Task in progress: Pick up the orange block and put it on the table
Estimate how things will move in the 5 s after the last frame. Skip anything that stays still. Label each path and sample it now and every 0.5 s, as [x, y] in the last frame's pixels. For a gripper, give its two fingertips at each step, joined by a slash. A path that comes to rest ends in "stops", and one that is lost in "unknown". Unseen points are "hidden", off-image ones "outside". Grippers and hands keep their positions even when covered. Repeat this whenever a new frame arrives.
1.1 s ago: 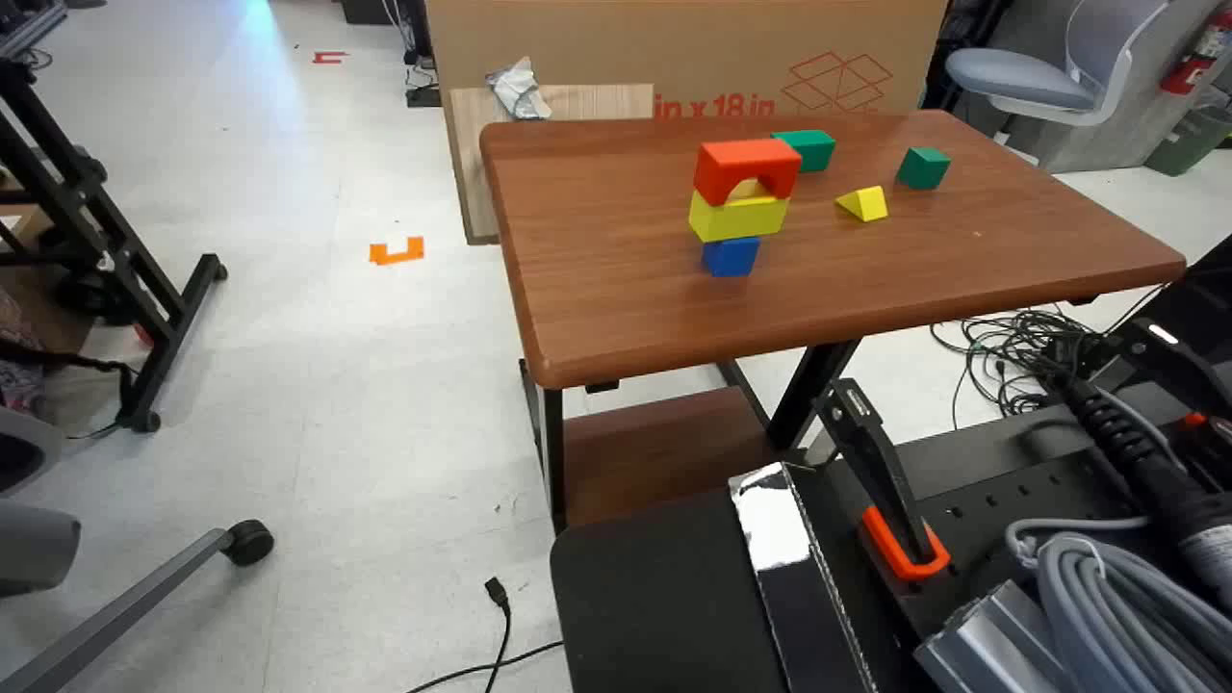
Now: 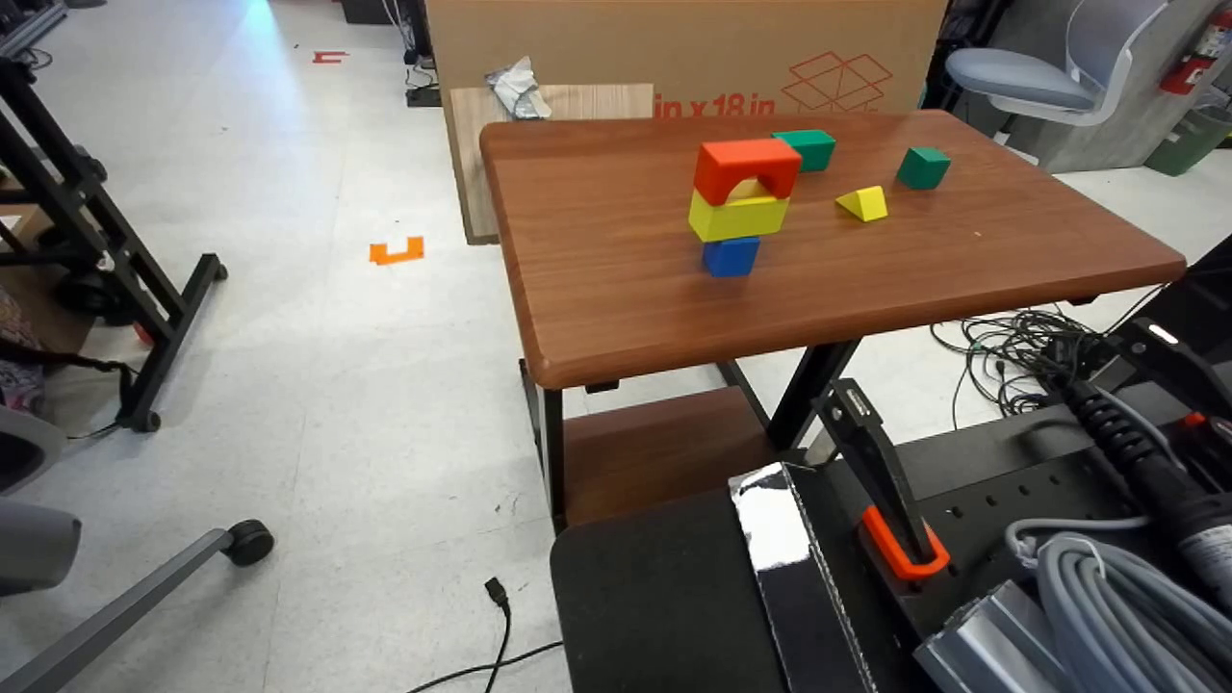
orange arch block: [747, 171] [747, 171] [747, 171] [747, 171] [747, 171] [746, 169] [742, 156] [780, 104] [817, 122] [801, 141] [777, 160]
robot gripper: outside [822, 10]/[1013, 27] [764, 106]/[931, 102] [730, 151]/[876, 132] [698, 157]/[831, 140] [685, 165]/[803, 150] [694, 164]/[787, 150] [736, 110]/[825, 102] [781, 128]/[858, 120] [762, 141]/[843, 134] [733, 152]/[821, 146]

